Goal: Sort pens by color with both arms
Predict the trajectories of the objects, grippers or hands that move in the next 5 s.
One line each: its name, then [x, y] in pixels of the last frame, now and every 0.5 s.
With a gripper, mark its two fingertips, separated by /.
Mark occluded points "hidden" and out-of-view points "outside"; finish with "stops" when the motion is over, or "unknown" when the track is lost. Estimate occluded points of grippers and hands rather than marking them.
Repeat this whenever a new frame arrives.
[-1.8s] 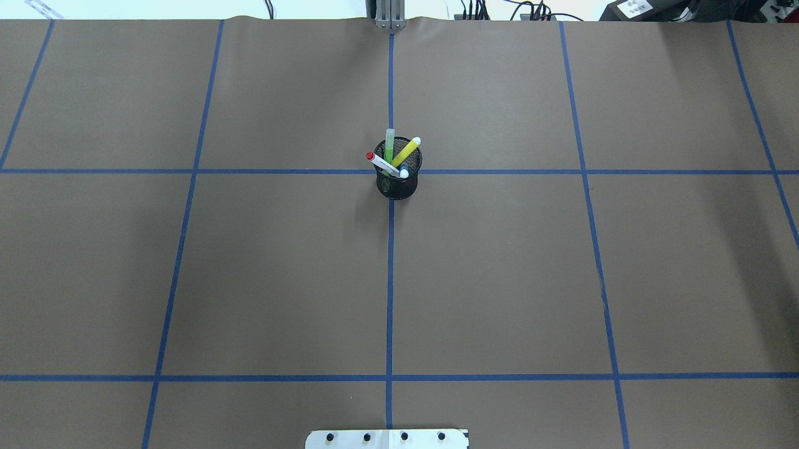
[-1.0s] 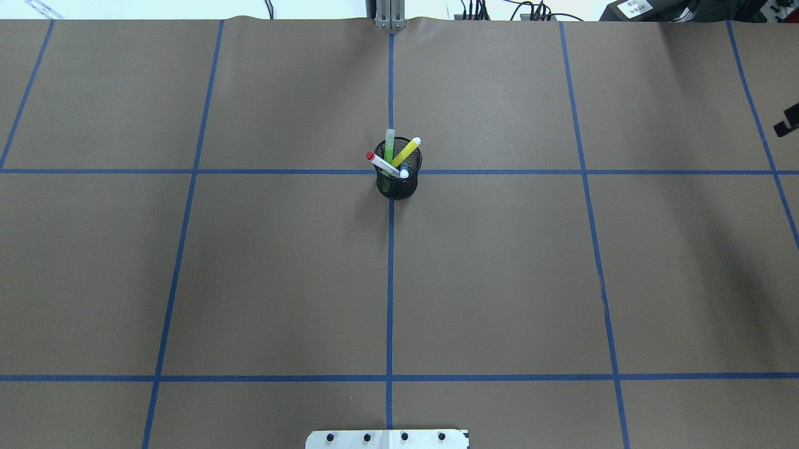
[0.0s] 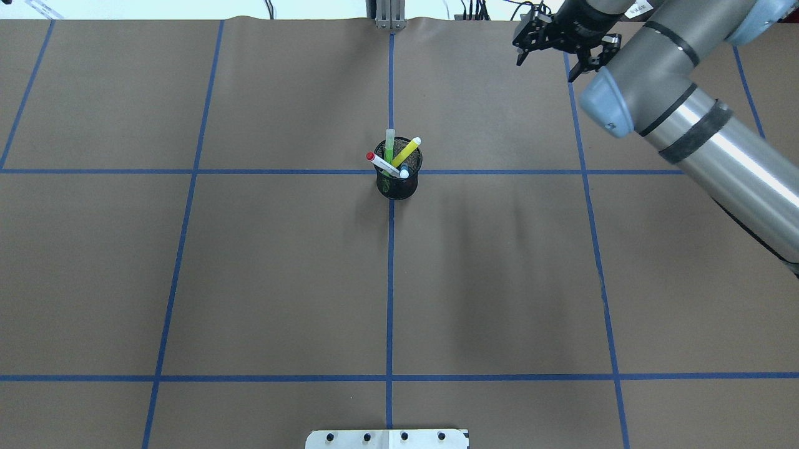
robot's left gripper: outside/[10, 2] outside/[24, 8] outside/[40, 2] [21, 14]/[80, 2] [45, 14]/outside [59, 16]/[118, 1] [110, 40]/[167, 24] [129, 47]/[186, 31] [142, 57]/[199, 41] [157, 63]/[212, 47] [182, 72]/[234, 53]
robot's right gripper: [519, 65]/[566, 80] [457, 92]/[500, 116] [405, 146]/[452, 165] [395, 174]/[441, 186] [404, 172]/[444, 184] [395, 164]/[433, 175] [395, 163]/[426, 171] [395, 165]/[423, 173] [397, 168]/[418, 174] stops

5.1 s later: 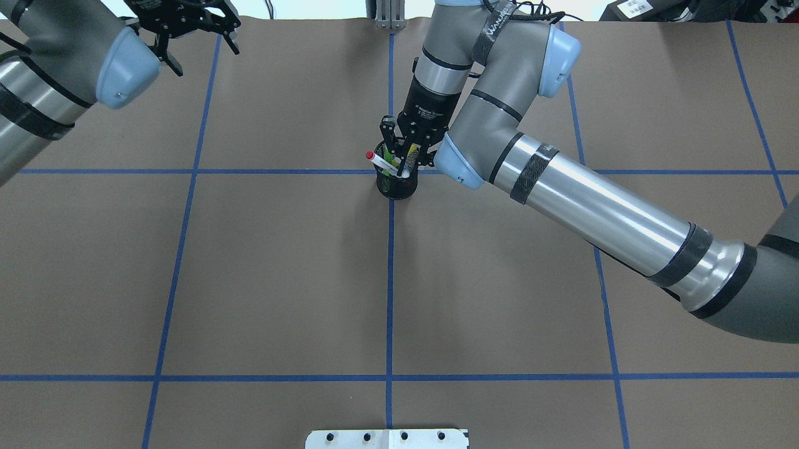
blue pen: [399, 177] [399, 175] [402, 166] [412, 147] [432, 112] [471, 95] [492, 60] [488, 44] [461, 58] [441, 137] [411, 151]
robot's left gripper: [192, 75]/[242, 55] [242, 90]/[285, 63] [292, 122]/[331, 92] [331, 156]/[368, 129] [353, 168]/[386, 144] [356, 167]/[384, 149] [362, 165]/[387, 148] [372, 160]/[391, 147] [370, 159]/[387, 148] [372, 155]/[383, 149] [373, 154]/[380, 149]
robot's right gripper: [399, 173]/[412, 177] [398, 172]/[407, 174] [395, 167]/[404, 171] [404, 148]/[413, 153] [421, 116]/[430, 122] [459, 99]/[468, 105] [497, 67]/[505, 72] [495, 48]/[504, 50] [461, 80]/[470, 82] [453, 87]/[471, 90] [457, 78]/[497, 87]

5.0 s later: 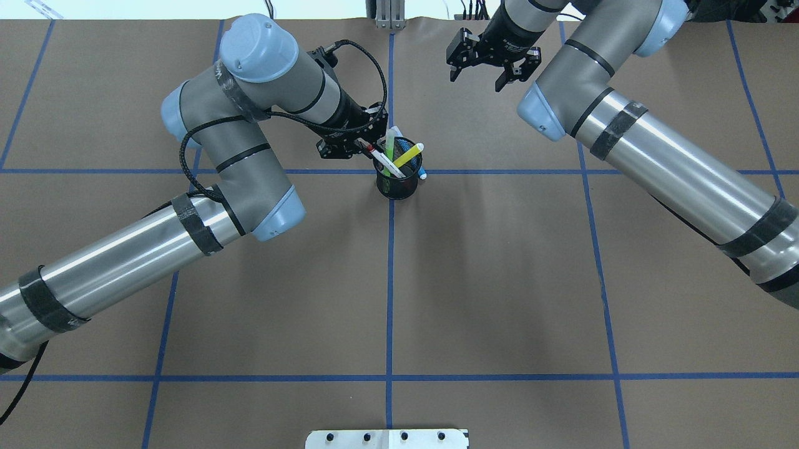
red and white marker: [385, 160] [378, 135] [367, 92] [349, 40] [340, 26] [351, 67] [361, 87] hidden hidden hidden [373, 138]
robot's left gripper: [373, 154]/[380, 149] [364, 132]/[372, 127] [350, 80]/[359, 74] [316, 1]/outside [342, 30]/[351, 25] [356, 74]/[365, 70] [356, 84]/[364, 81] [361, 83]/[370, 79] [357, 83]/[398, 69] [355, 61]/[407, 52] [279, 63]/[335, 53]
robot's right gripper: [455, 78]/[495, 88] [493, 76]/[533, 91] [519, 91]/[560, 109] [534, 95]/[575, 117] [535, 96]/[576, 119] [533, 94]/[574, 117] [532, 92]/[573, 115] [532, 91]/[572, 115] [532, 90]/[573, 113] [523, 95]/[564, 120] [480, 77]/[522, 102]

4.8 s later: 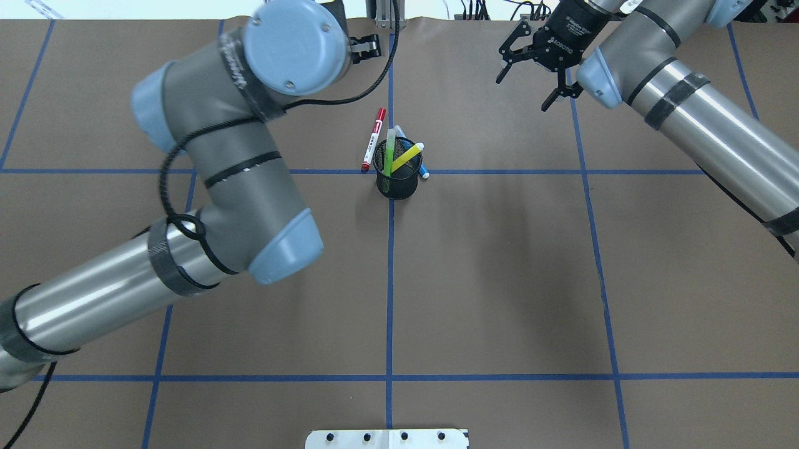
robot's left gripper: [308, 60]/[364, 51] [209, 67]/[265, 58] [105, 84]/[159, 84] [25, 87]/[78, 94] outside/[22, 78] outside outside stops
robot's right gripper: [499, 85]/[541, 110] [446, 79]/[487, 105] [407, 91]/[448, 119] [383, 104]/[416, 124] [379, 119]/[407, 134] [379, 128]/[404, 141] [381, 125]/[404, 136] [382, 130]/[403, 140] [387, 135]/[401, 141] [388, 137]/[399, 142] [395, 135]/[403, 139]

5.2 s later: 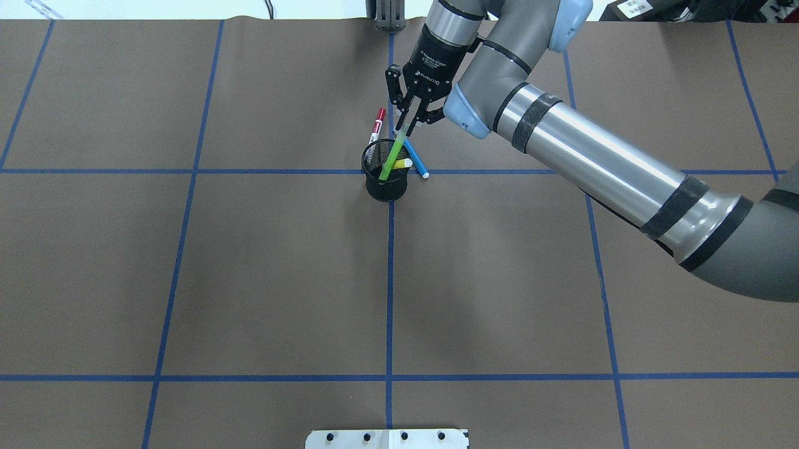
green pen: [396, 147] [403, 123] [410, 90] [388, 74] [371, 81] [359, 103] [347, 126] [355, 139] [329, 131] [314, 126] [303, 122]
robot's left gripper: outside outside outside/[6, 44] [43, 23]/[106, 12] [64, 31]/[124, 26] [49, 39]/[108, 41] [47, 42]/[106, 43] [47, 43]/[106, 44] [66, 46]/[126, 42] [152, 57]/[208, 41] [254, 98]/[304, 74]
robot's right gripper: [400, 128]/[408, 133] [411, 100]/[419, 105] [419, 65]/[427, 71] [400, 43]/[409, 48] [360, 60]/[369, 63] [343, 84]/[352, 86] [345, 112]/[354, 114] [344, 109]/[357, 112] [334, 100]/[368, 108] [382, 84]/[427, 99] [519, 51]/[558, 76]

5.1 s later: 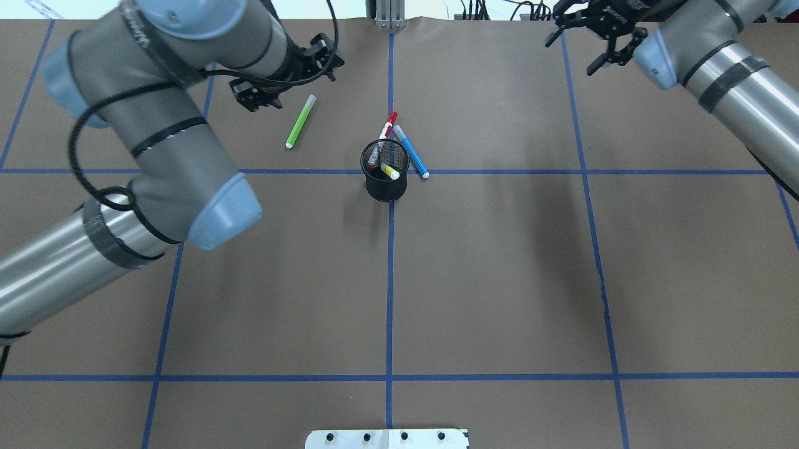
robot's left gripper: [276, 101]/[325, 77] [355, 116]/[401, 95] [375, 143]/[412, 131] [375, 155]/[412, 146] [367, 181]/[403, 173] [374, 191]/[408, 182] [381, 189]/[415, 179] [381, 182]/[413, 173] [381, 176]/[408, 170] [381, 173]/[402, 168] [386, 172]/[395, 169]
robot's right gripper: [544, 48]/[582, 73] [631, 52]/[669, 70] [676, 70]/[718, 78] [735, 113]/[786, 112] [779, 149]/outside [787, 153]/outside [795, 149]/outside outside stops

